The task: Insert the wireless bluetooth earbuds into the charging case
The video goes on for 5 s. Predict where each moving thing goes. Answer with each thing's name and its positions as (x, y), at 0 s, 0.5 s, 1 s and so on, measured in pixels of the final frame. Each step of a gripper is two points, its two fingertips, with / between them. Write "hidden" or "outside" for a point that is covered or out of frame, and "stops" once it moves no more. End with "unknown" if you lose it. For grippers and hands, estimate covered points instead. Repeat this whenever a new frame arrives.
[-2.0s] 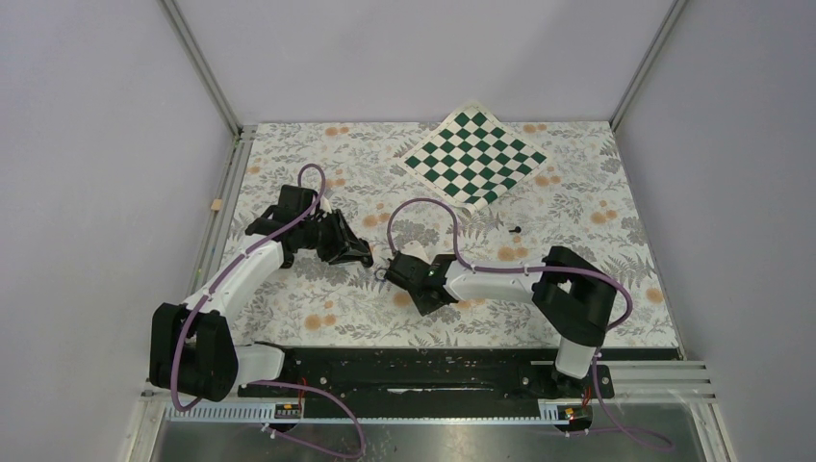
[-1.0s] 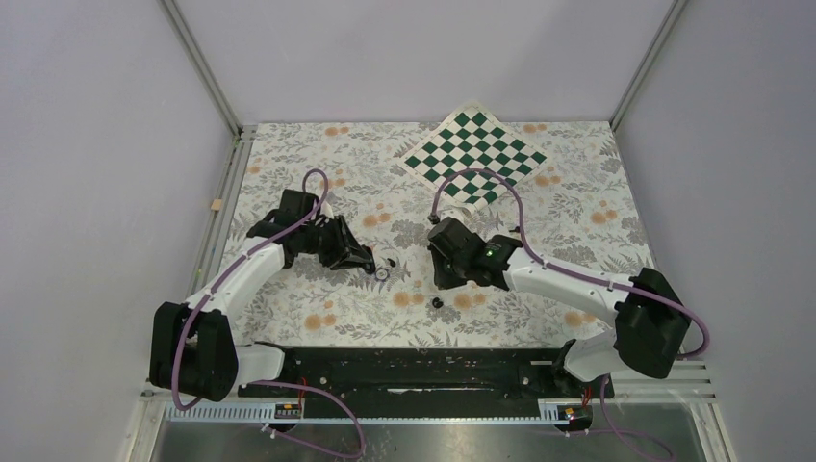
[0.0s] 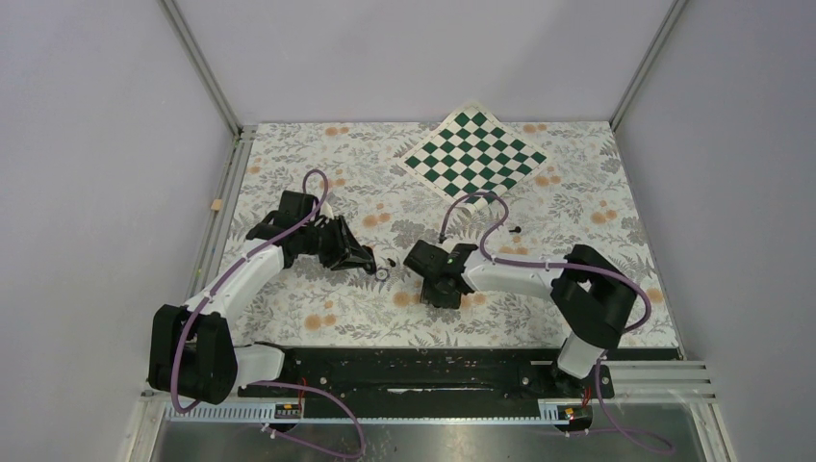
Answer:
black oval charging case: (370, 264) (370, 264) (370, 263) (371, 263) (372, 264) (372, 264) (372, 264) (372, 264) (398, 279) (406, 275) (408, 273)
black earbud 1: hidden hidden (463, 302) (463, 302) (461, 302) (458, 301) (455, 299) (452, 297) (449, 275) (435, 267) hidden
robot's left gripper: (365, 262)/(371, 259) (366, 262)/(371, 259) (366, 261)/(372, 257) (367, 261)/(372, 258) (368, 262)/(374, 259) (368, 262)/(374, 259) (368, 262)/(374, 259) (368, 262)/(374, 259) (397, 280)/(402, 278) (404, 273)/(409, 271) (405, 273)/(410, 271)
robot's right gripper: (430, 302)/(444, 304) (448, 300)/(460, 300) (466, 295)/(479, 293) (465, 301)/(478, 302) (458, 298)/(466, 300) (456, 297)/(463, 299) (447, 294)/(456, 296) (450, 294)/(454, 295) (449, 269)/(453, 270) (427, 268)/(431, 268) (416, 262)/(420, 263)

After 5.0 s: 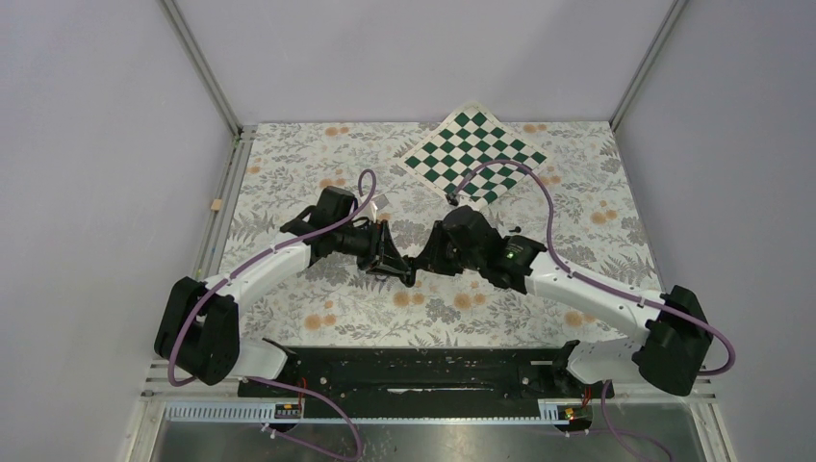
black oval charging case: (408, 273) (409, 273) (409, 273) (411, 271) (415, 267) (420, 260) (427, 239) stops
robot's left gripper: (406, 273)/(410, 271) (406, 274)/(411, 272) (407, 273)/(411, 271) (407, 273)/(411, 271) (407, 273)/(411, 271) (417, 260)/(420, 257) (424, 243)/(425, 240) stops
robot's right gripper: (416, 262)/(419, 263) (413, 262)/(417, 262) (412, 261)/(418, 263) (412, 260)/(420, 262) (413, 258)/(421, 260) (451, 260)/(462, 265) (416, 250)/(424, 255) (433, 251)/(441, 255) (434, 237)/(439, 245) (431, 236)/(431, 242) (427, 237)/(426, 240)

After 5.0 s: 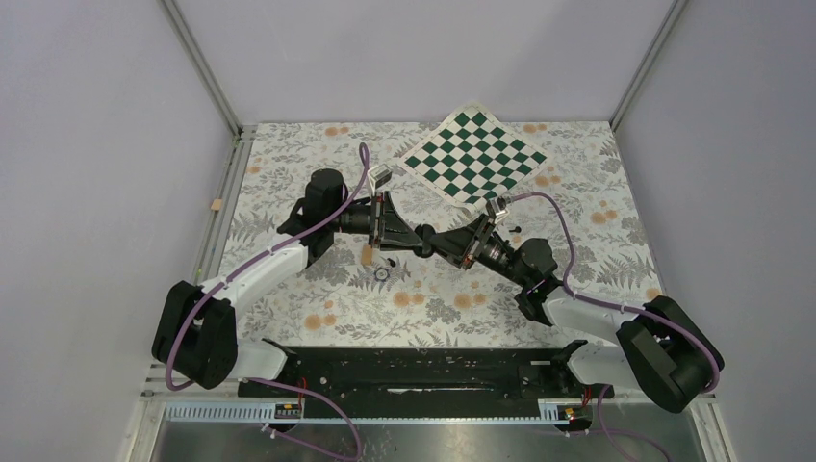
black oval charging case: (425, 241) (436, 239) (498, 225) (554, 245) (552, 262) (550, 279) (549, 280) (549, 280) (549, 280) (549, 280) hidden
glossy black gold-trimmed charging case: hidden hidden (283, 259) (283, 259) (283, 259) (283, 259) (284, 259) (285, 258) (296, 258) (364, 253) (410, 249)
robot's left gripper: (422, 246)/(423, 243) (402, 241)/(414, 230) (371, 244)/(390, 237) (330, 254)/(362, 242) (294, 275)/(318, 247) (296, 278)/(319, 249) (279, 271)/(299, 241) (272, 264)/(287, 243) (280, 265)/(288, 253) (358, 251)/(371, 243) (403, 248)/(416, 240)
robot's right gripper: (426, 237)/(426, 240) (429, 241)/(429, 244) (501, 219)/(506, 223) (556, 245)/(558, 252) (554, 263)/(557, 271) (556, 266)/(566, 289) (534, 244)/(551, 261) (525, 241)/(544, 256) (521, 248)/(540, 262) (471, 250)/(487, 260) (427, 246)/(441, 253)

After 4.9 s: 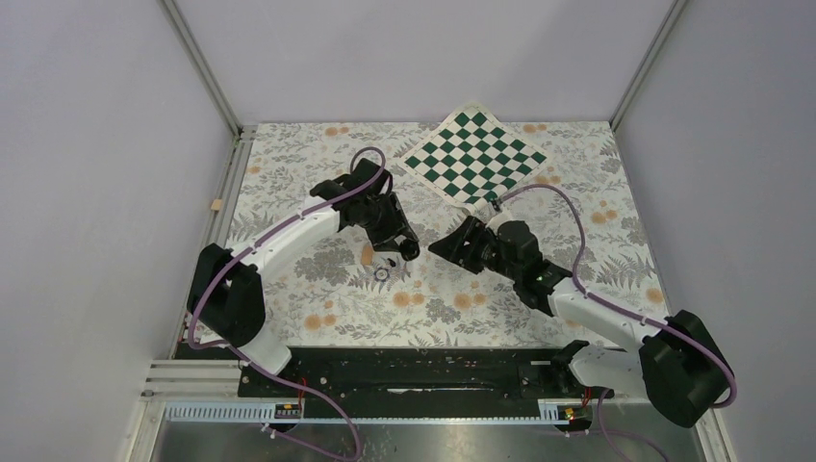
glossy black gold-trimmed charging case: (409, 249) (412, 248) (416, 246) (433, 235) (451, 224) (454, 223) (455, 222) (455, 222) (453, 221) (447, 230) (446, 232)
robot's left gripper: (402, 247)/(415, 239) (408, 248)/(420, 240) (409, 247)/(423, 237) (394, 222)/(421, 204) (416, 232)/(430, 227) (439, 227)/(448, 221) (446, 226)/(452, 221) (448, 231)/(454, 226) (451, 227)/(453, 226) (445, 236)/(448, 233) (444, 238)/(446, 236)
robot's right gripper: (430, 246)/(444, 253) (414, 243)/(427, 248) (414, 243)/(419, 246) (452, 235)/(455, 239) (453, 220)/(452, 223) (455, 220)/(453, 222) (456, 219)/(454, 222) (456, 219)/(454, 222) (453, 218)/(451, 221) (449, 223)/(445, 228) (449, 225)/(447, 228)

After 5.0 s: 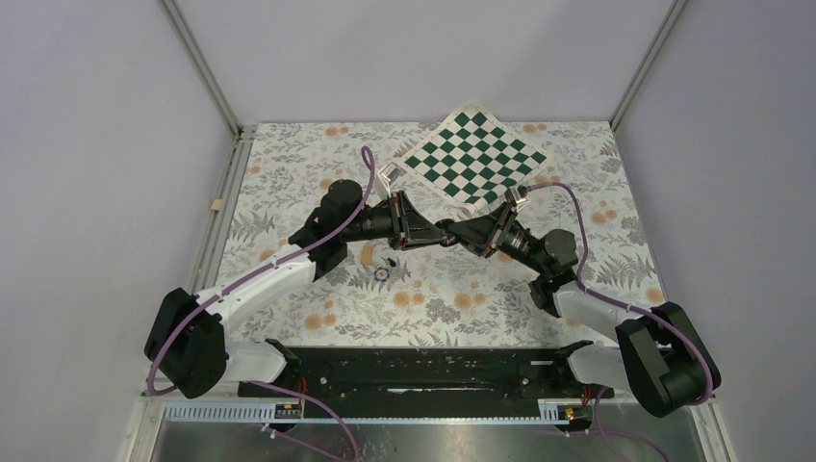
glossy black gold-trimmed charging case: (446, 232) (444, 233) (444, 232) (443, 231) (442, 231) (442, 231) (433, 243) (423, 257) (416, 267) stops
robot's left gripper: (444, 238)/(446, 236) (442, 240)/(444, 238) (443, 238)/(445, 235) (442, 237)/(444, 235) (441, 238)/(443, 235) (440, 236)/(440, 235) (427, 240)/(430, 238) (414, 267)/(418, 266) stops
robot's right gripper: (449, 225)/(447, 228) (447, 227)/(445, 230) (448, 224)/(445, 228) (448, 224)/(445, 227) (447, 224)/(444, 228) (446, 223)/(442, 232) (468, 219)/(477, 228) (517, 254)/(529, 257) (515, 234)/(526, 241) (515, 225)/(524, 233) (517, 225)/(523, 232)

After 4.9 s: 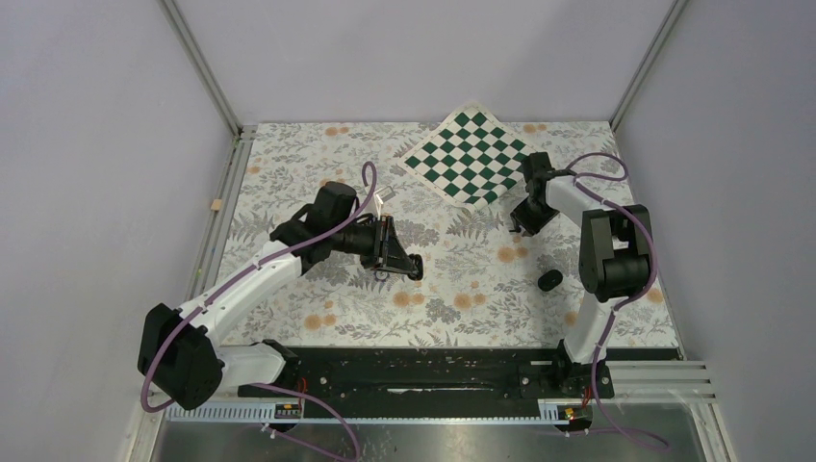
robot's right gripper: (518, 227)/(525, 234) (514, 224)/(521, 232) (522, 231)/(527, 243) (527, 225)/(532, 236) (530, 232)/(535, 242) (529, 230)/(535, 237) (528, 234)/(535, 240) (522, 233)/(530, 240) (521, 244)/(531, 251) (520, 226)/(533, 238) (524, 236)/(534, 245)

